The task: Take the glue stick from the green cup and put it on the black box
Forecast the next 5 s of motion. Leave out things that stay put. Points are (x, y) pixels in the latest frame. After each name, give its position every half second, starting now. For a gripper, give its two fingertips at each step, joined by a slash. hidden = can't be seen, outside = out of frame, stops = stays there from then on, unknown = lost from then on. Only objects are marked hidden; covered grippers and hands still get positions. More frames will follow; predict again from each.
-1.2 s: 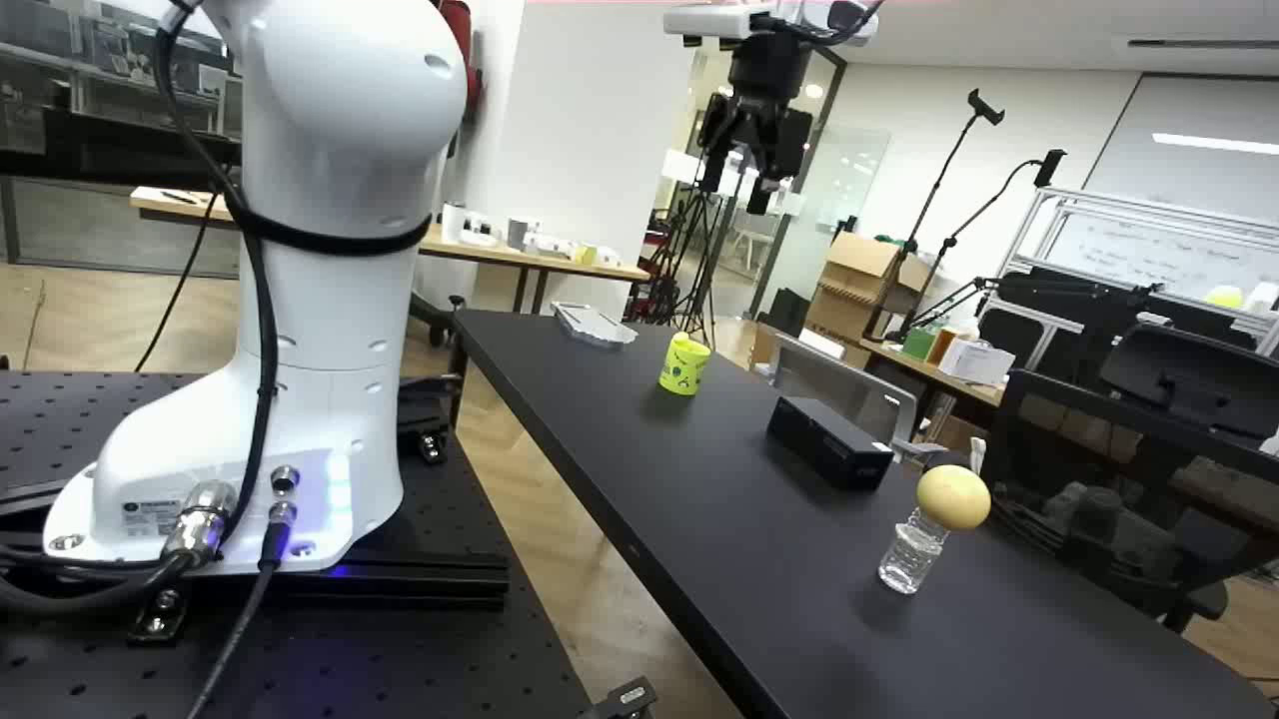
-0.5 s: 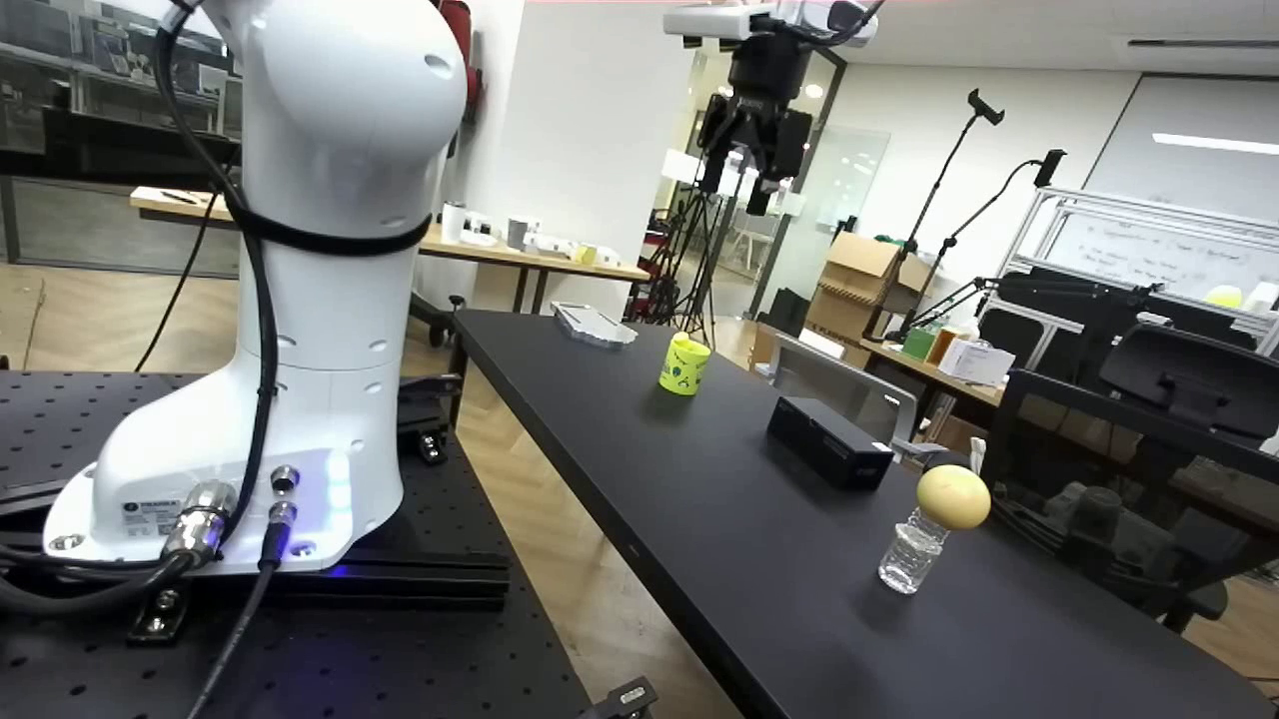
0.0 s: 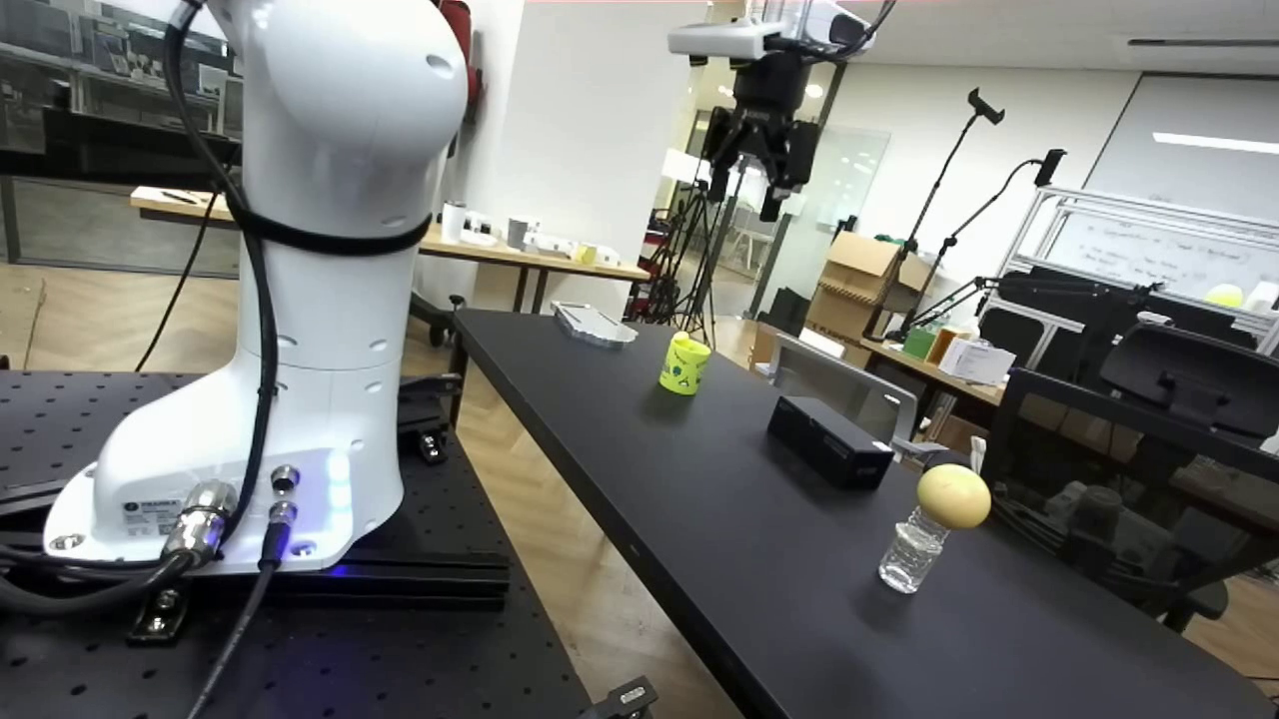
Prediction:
green and yellow glue stick: (681, 362) (681, 362) (681, 362) (681, 362) (681, 362) (681, 362) (681, 362) (681, 362) (683, 362) (694, 341) (727, 309)
gripper: (769, 220)/(720, 203) (779, 239)/(737, 225) (791, 246)/(763, 232) (781, 255)/(755, 241) (781, 256)/(754, 243) (733, 282)/(710, 270) (706, 308)/(685, 295) (702, 331)/(683, 318) (689, 343)/(680, 335) (694, 328)/(689, 322) (735, 276)/(726, 271)

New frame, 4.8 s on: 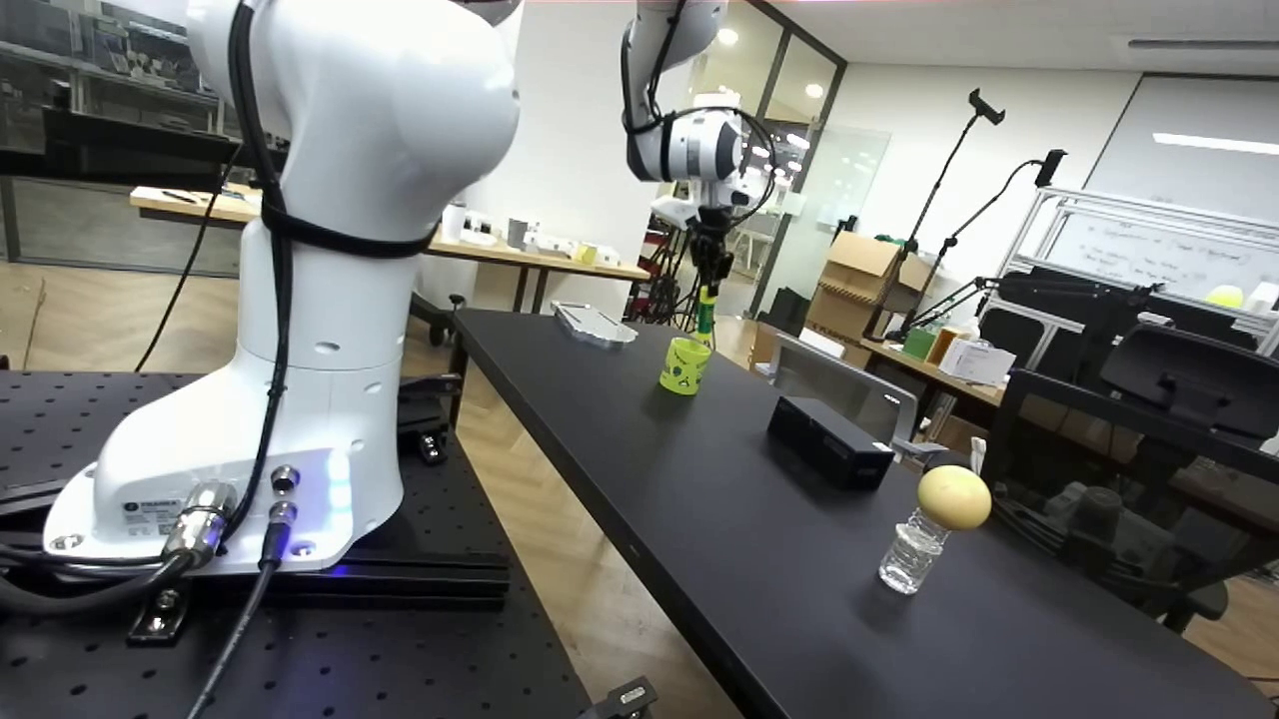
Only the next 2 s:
green and yellow glue stick: (705, 316) (758, 302) (791, 336) (801, 353) (810, 370)
gripper: (712, 295)/(705, 289) (771, 279)/(759, 276) (808, 313)/(794, 309) (827, 332)/(813, 328) (833, 352)/(820, 347)

